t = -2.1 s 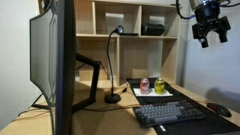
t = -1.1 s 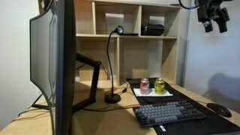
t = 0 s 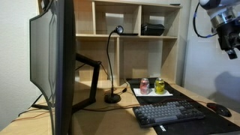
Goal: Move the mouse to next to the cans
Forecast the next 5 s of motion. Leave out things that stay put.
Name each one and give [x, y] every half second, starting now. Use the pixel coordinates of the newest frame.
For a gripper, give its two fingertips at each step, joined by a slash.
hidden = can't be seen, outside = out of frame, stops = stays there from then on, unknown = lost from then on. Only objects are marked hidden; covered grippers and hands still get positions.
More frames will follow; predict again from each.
black wired computer mouse: [219, 110] [219, 110] [219, 110] [219, 110] [219, 110] [219, 110] [219, 110] [219, 110] [219, 110] [219, 110] [211, 95]
gripper: outside/[235, 59] outside outside/[232, 86] [237, 95]/[221, 97] [238, 98]/[221, 99] [231, 105]/[215, 105] [228, 103]/[213, 105] [223, 103]/[209, 105] [221, 106]/[209, 109] [220, 107]/[210, 108] [215, 98]/[204, 97]

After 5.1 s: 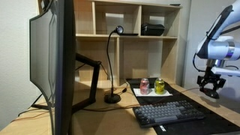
black wired computer mouse: [210, 93] [200, 73] [187, 58] [179, 44] [172, 51] [167, 61] [168, 72] [173, 84] [176, 90] [177, 92] [178, 92]
gripper: [213, 93]/[202, 92] [207, 76]/[197, 75] [190, 58]/[181, 54] [179, 46]/[171, 43] [176, 52]/[168, 50] [170, 61]/[163, 59] [170, 73]/[163, 70] [177, 84]/[169, 82] [180, 89]/[171, 88] [183, 91]/[173, 89] [187, 88]/[176, 85]

